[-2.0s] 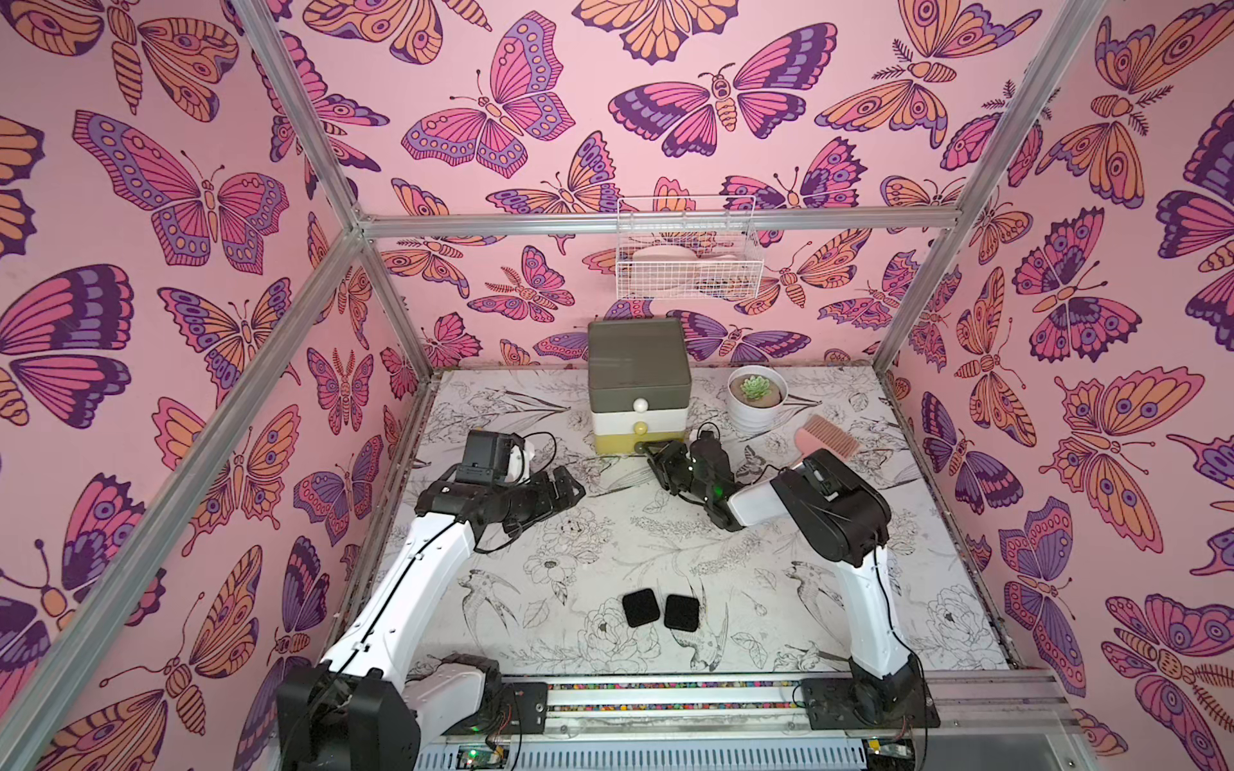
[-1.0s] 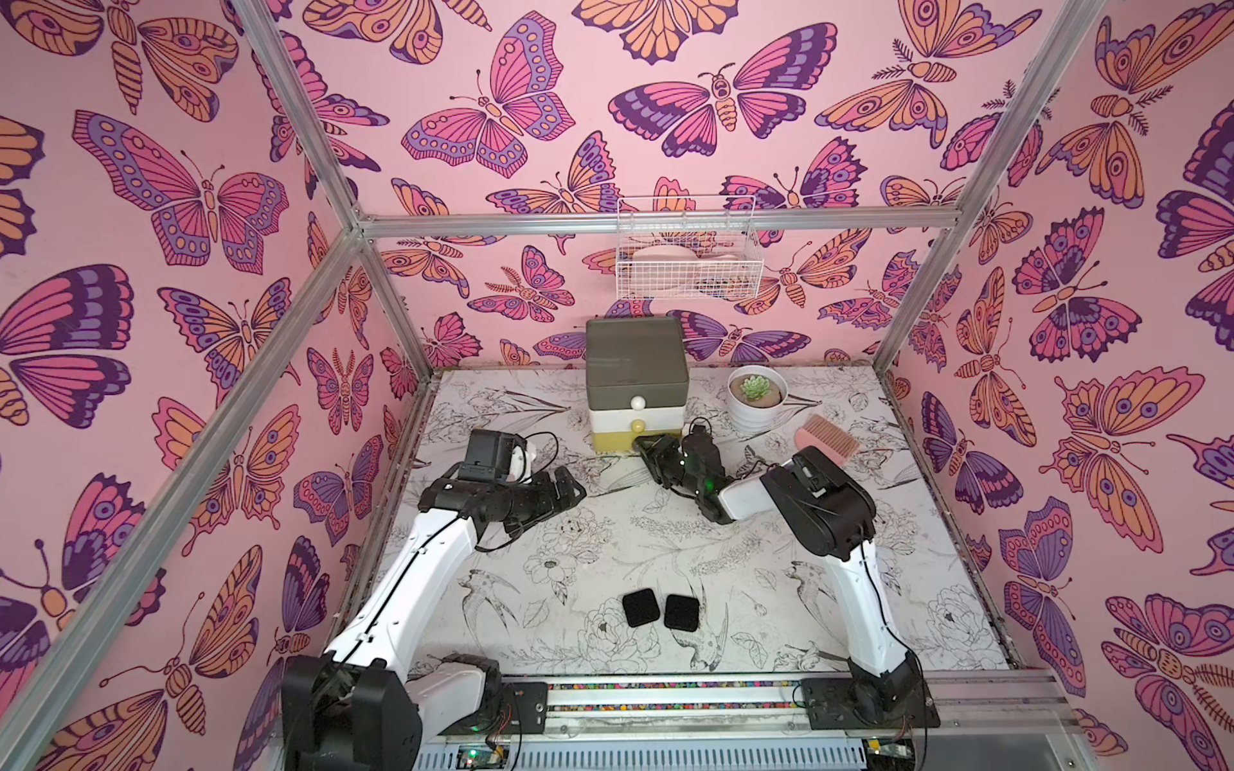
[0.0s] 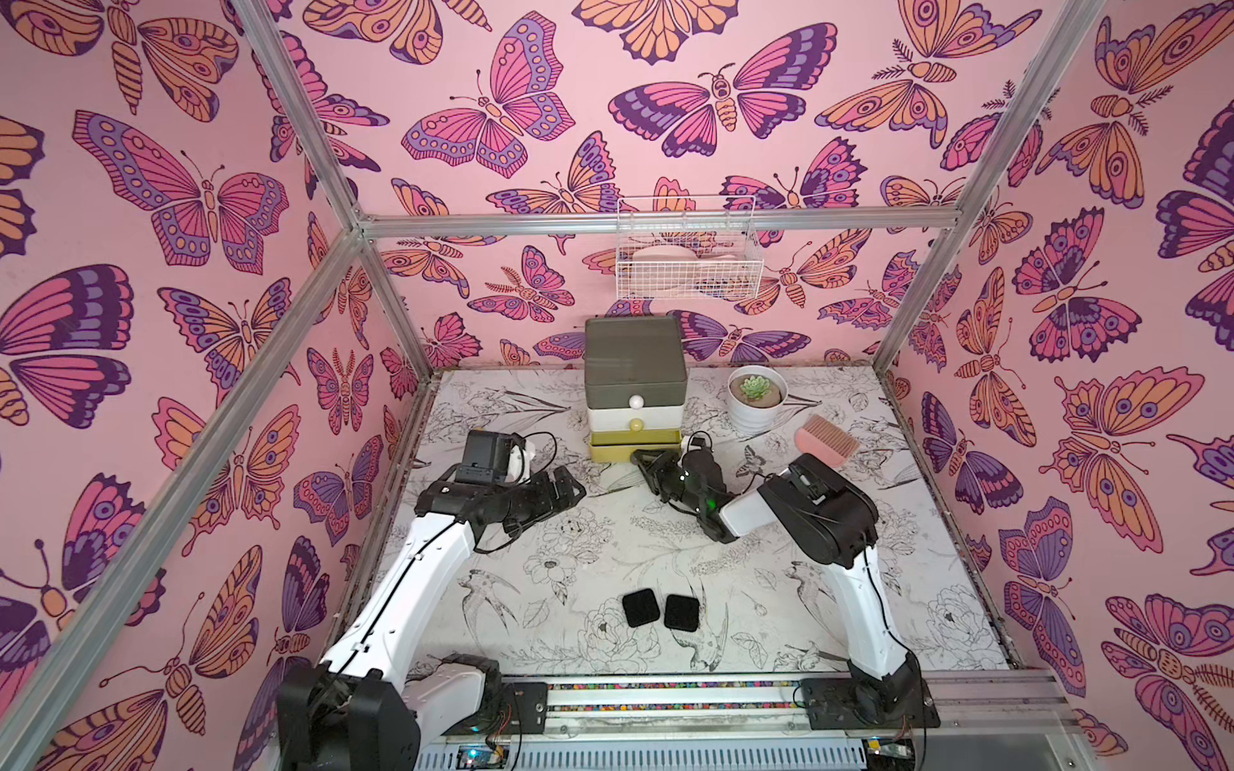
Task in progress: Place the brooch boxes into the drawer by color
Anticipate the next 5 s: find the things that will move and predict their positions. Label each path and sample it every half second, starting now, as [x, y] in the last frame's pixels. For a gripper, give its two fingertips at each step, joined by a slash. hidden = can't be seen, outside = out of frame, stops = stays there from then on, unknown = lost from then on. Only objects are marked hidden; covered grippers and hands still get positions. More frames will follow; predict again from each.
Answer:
robot's left gripper: [546, 509]/[584, 490] [545, 513]/[583, 493] [546, 516]/[583, 496] [545, 515]/[583, 495] [546, 521]/[584, 501] [561, 536]/[603, 522] stops
robot's right gripper: [635, 455]/[638, 464] [634, 478]/[638, 487] [634, 487]/[639, 496] [628, 492]/[636, 504] [623, 494]/[637, 510] [659, 511]/[690, 518] [679, 606]/[719, 596] [664, 599]/[707, 589] [665, 609]/[709, 598] [664, 620]/[702, 608] [672, 585]/[705, 574]

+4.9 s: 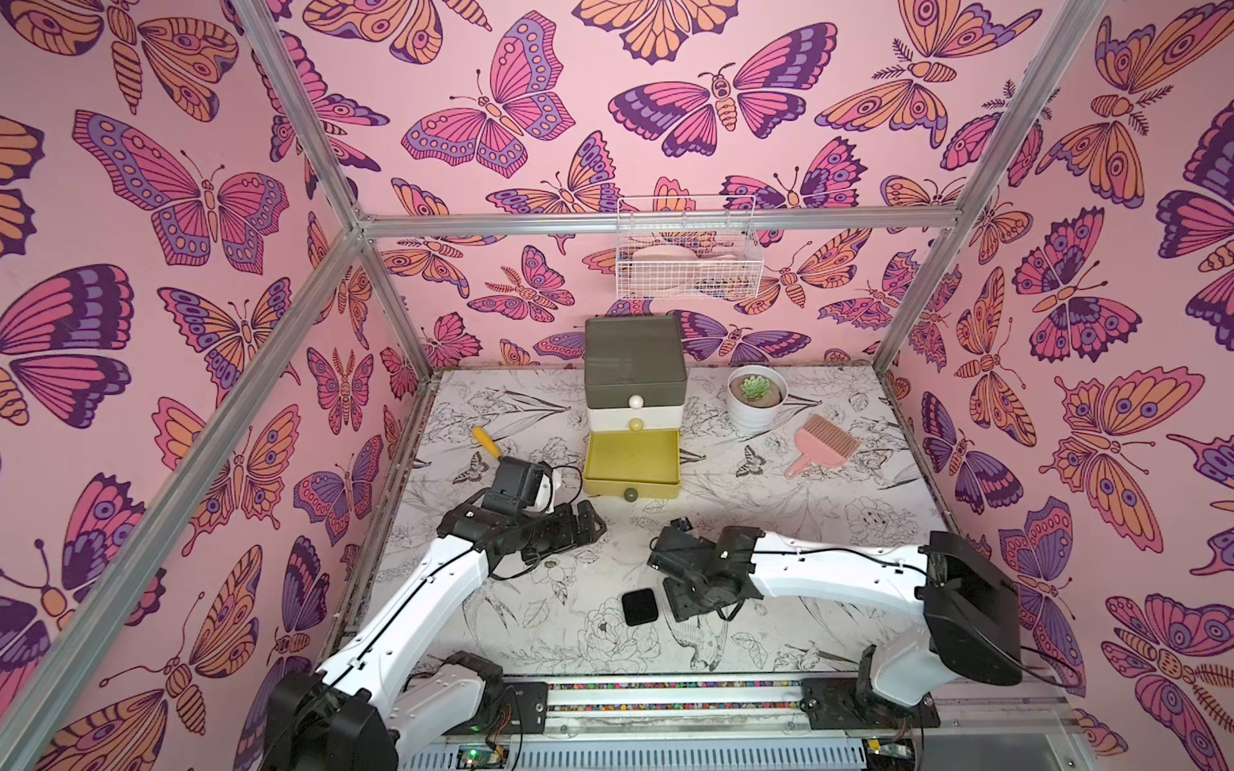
robot's left gripper: [564, 540]/[605, 525] [562, 537]/[603, 521] [561, 536]/[601, 520] [560, 541]/[600, 524] [560, 542]/[600, 525] [560, 542]/[600, 525] [555, 540]/[596, 523] [524, 520]/[562, 497] stops
robot's right gripper: [676, 604]/[709, 593] [665, 483]/[697, 478] [646, 467]/[675, 462] [642, 458]/[672, 453] [642, 469]/[672, 465] [640, 468]/[676, 463] [629, 519]/[671, 502] [624, 606]/[664, 581] [624, 623]/[661, 599] [623, 621]/[652, 601] [613, 542]/[642, 528]

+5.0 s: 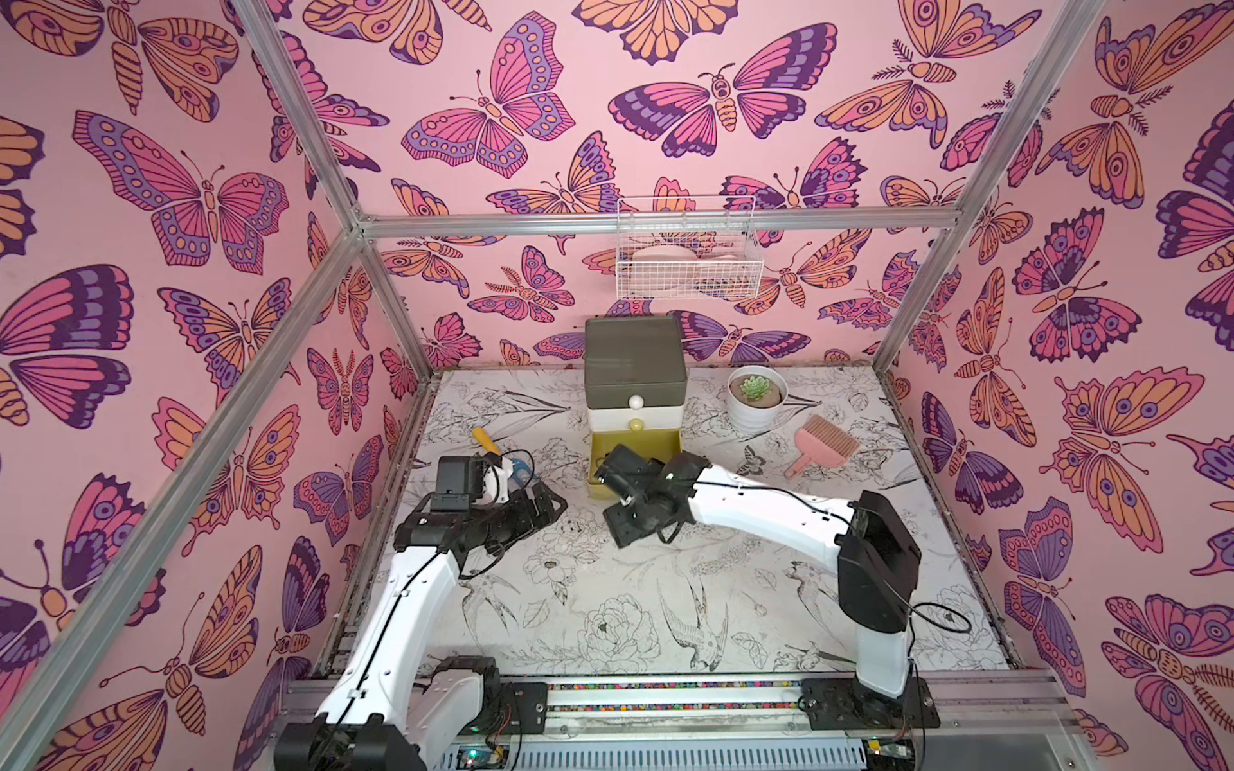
robot's right gripper: [614, 532]/[643, 519] [607, 453]/[636, 447] [607, 463]/[635, 455] [608, 473]/[636, 464] [605, 475]/[639, 463] [611, 489]/[645, 475] [637, 509]/[661, 512] [629, 490]/[642, 503] [635, 506]/[651, 518] [625, 499]/[640, 509] [627, 501]/[641, 510]

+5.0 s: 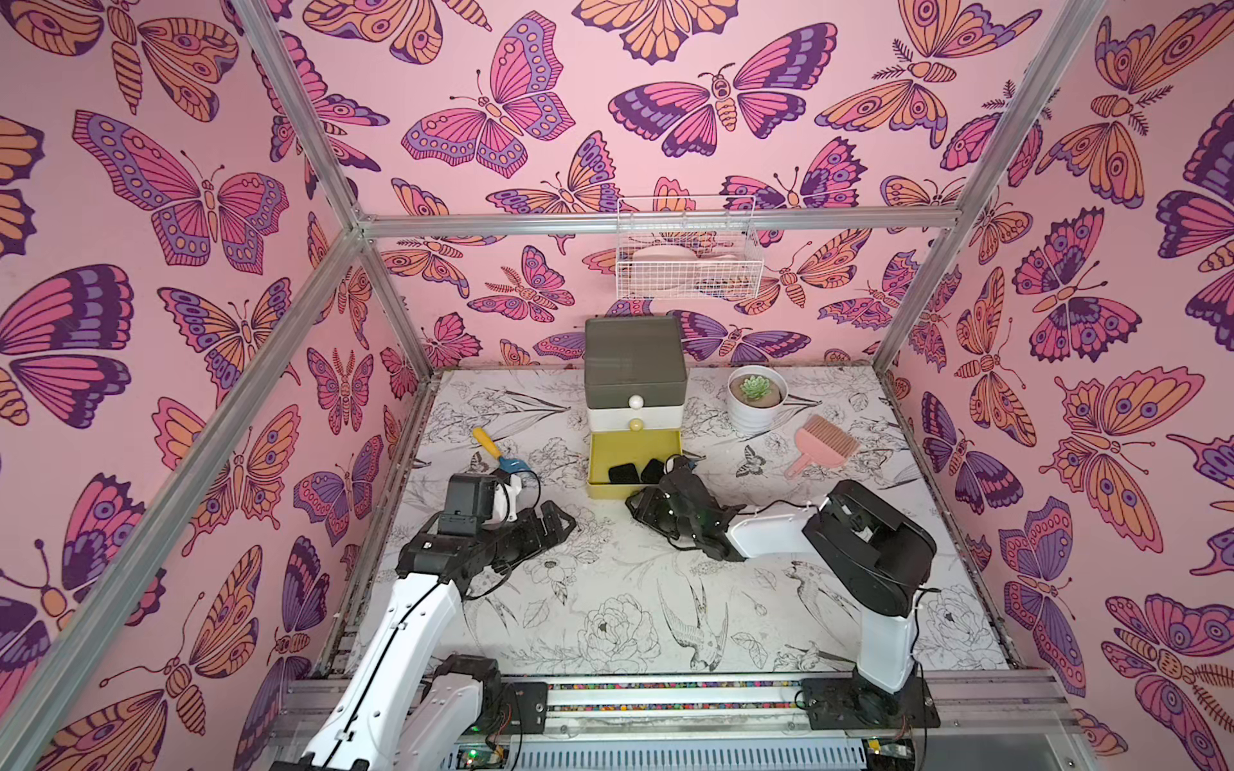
yellow drawer: [636, 465] [634, 465] [634, 465] [638, 455] [638, 453] [638, 453] [638, 448] [637, 439] stops
black brooch box: [656, 470] [654, 470] [654, 470] [657, 449] [657, 445] [657, 445] [657, 438] hidden hidden hidden hidden
black brooch box: [623, 472] [621, 472] [621, 472] [624, 451] [625, 447] [625, 447] [625, 441] hidden hidden hidden hidden
robot's left gripper: [537, 542]/[574, 521] [538, 543]/[575, 521] [538, 544]/[575, 522] [539, 545]/[576, 523] [540, 545]/[577, 523] [541, 546]/[578, 524] [542, 546]/[579, 523] [542, 547]/[580, 523] [536, 525]/[575, 504] [502, 491]/[547, 472] [453, 484]/[501, 469]
robot's right gripper: [627, 502]/[641, 510] [630, 497]/[640, 503] [632, 496]/[641, 501] [636, 472]/[646, 479] [634, 461]/[651, 472] [675, 474]/[676, 475] [674, 460]/[674, 461] [669, 444]/[669, 445] [669, 442]/[677, 455] [709, 460]/[725, 480] [839, 427]/[884, 454]

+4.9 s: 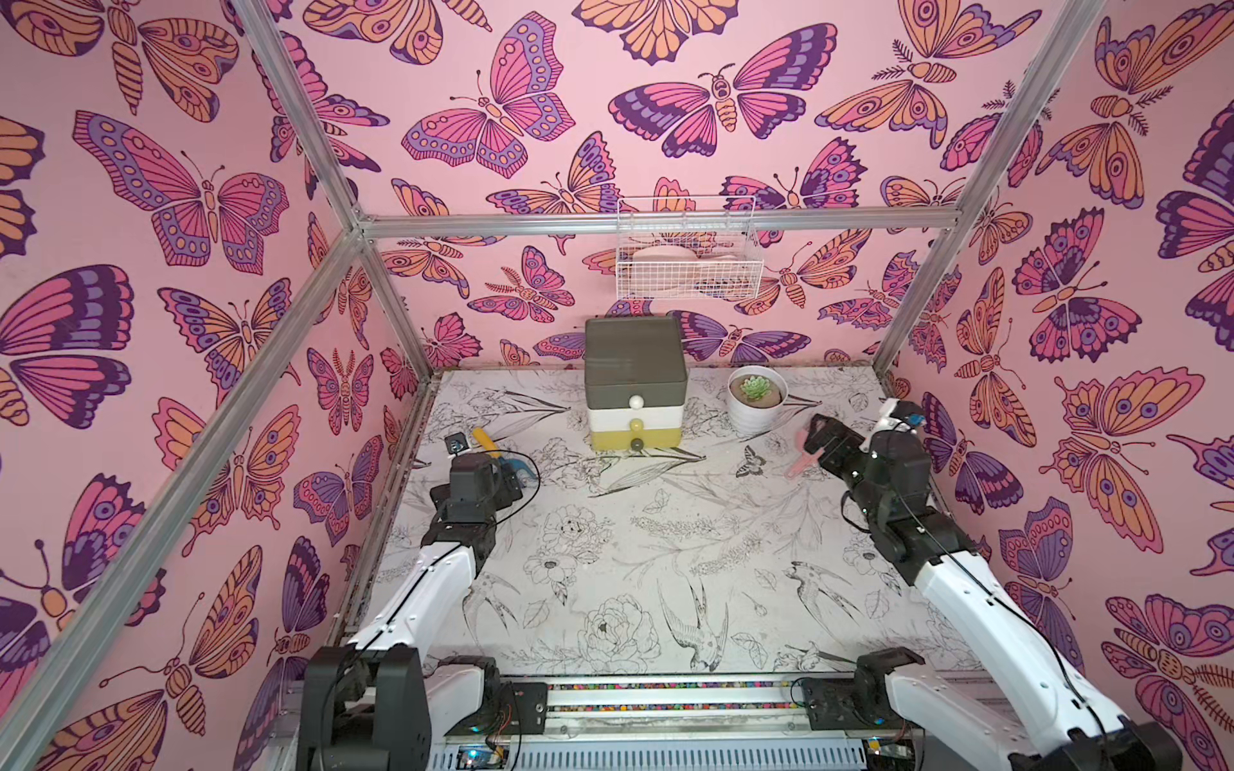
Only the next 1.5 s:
robot's right gripper: [814, 418]/[854, 444] [838, 482]/[888, 499] [826, 471]/[875, 483] [826, 470]/[874, 482]

